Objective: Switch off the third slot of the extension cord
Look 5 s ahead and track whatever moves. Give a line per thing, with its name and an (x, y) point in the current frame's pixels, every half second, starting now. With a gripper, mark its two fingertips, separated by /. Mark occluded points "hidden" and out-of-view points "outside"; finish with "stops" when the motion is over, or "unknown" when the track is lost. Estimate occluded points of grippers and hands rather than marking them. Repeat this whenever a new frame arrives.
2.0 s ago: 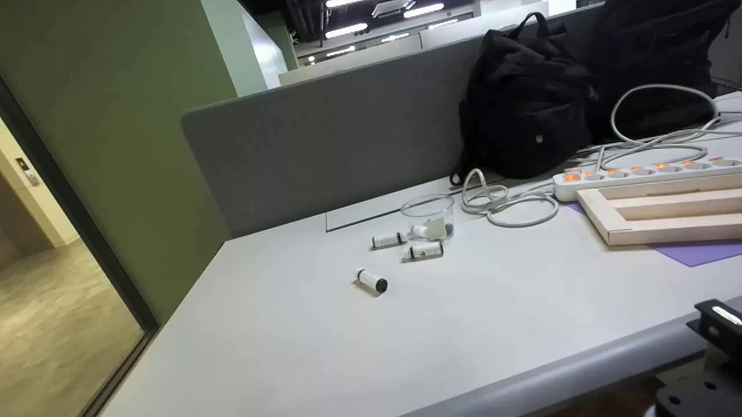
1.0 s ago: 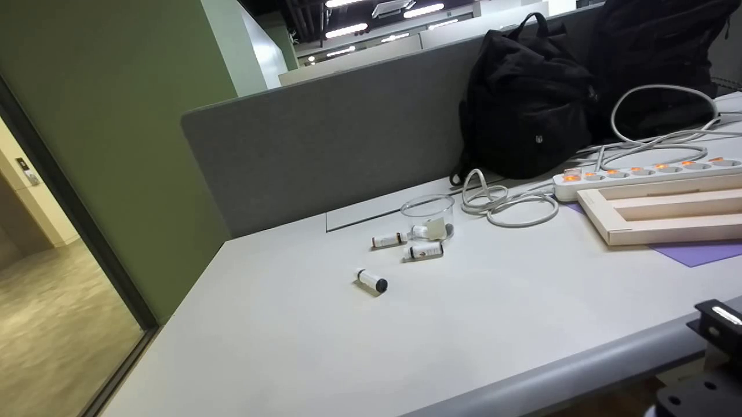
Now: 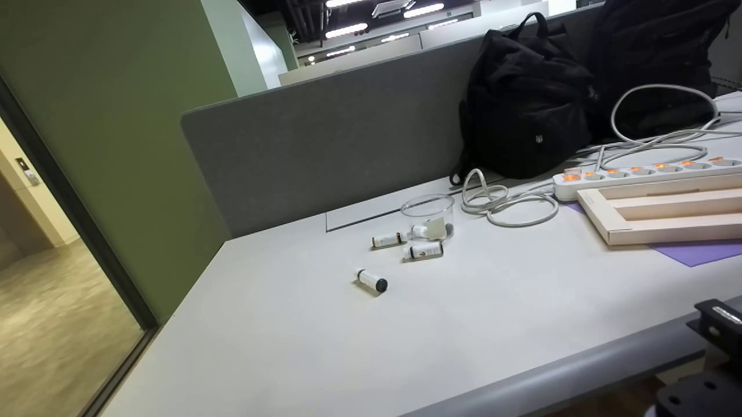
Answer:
gripper: outside outside outside (676, 65)/(650, 67) (670, 133)/(668, 133) (671, 153)/(671, 153) (672, 144)/(672, 144) (690, 153)/(690, 153) (693, 159)/(692, 160) (683, 159)/(683, 159) (675, 158)/(674, 159)

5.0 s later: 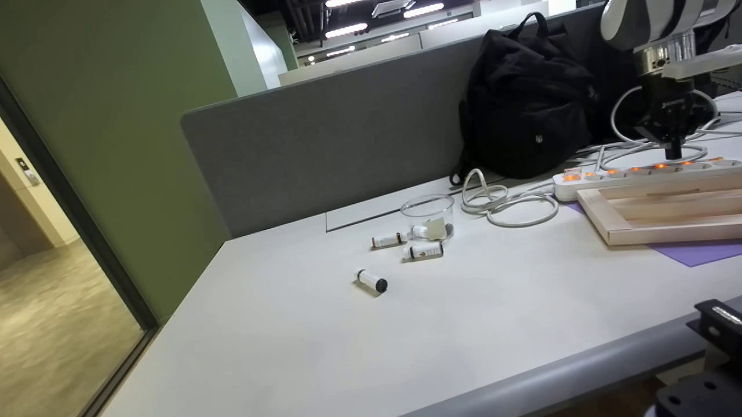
gripper: (675, 158)/(674, 159) (680, 159)/(679, 159) (685, 160)/(685, 160) (699, 160)/(699, 160) (706, 160)/(705, 161) (701, 160)/(700, 160) (678, 161)/(678, 161) (671, 164)/(671, 164) stops

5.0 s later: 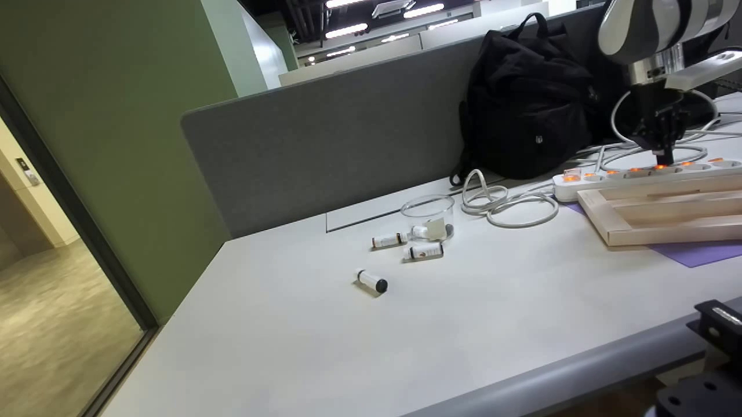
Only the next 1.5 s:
gripper: (666, 163)/(666, 163) (664, 163)/(664, 163) (649, 167)/(649, 167) (639, 167)/(639, 167)

